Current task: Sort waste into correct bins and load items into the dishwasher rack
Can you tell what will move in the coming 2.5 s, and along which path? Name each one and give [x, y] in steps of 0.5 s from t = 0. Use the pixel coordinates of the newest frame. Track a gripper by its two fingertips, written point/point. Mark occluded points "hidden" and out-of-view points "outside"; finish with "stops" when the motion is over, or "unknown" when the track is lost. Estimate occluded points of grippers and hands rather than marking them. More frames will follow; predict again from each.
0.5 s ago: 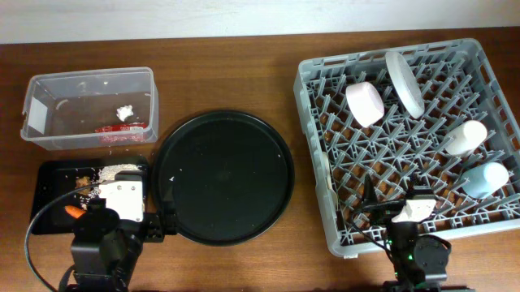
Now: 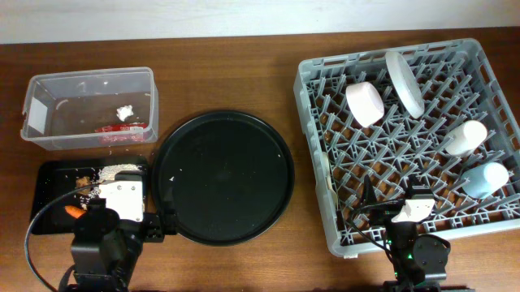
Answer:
robot's left gripper: [122, 189]/[171, 189] [122, 189]/[171, 189] [121, 190]/[170, 190] [129, 184]/[175, 184] [140, 184]/[184, 187] [140, 184]/[184, 187]

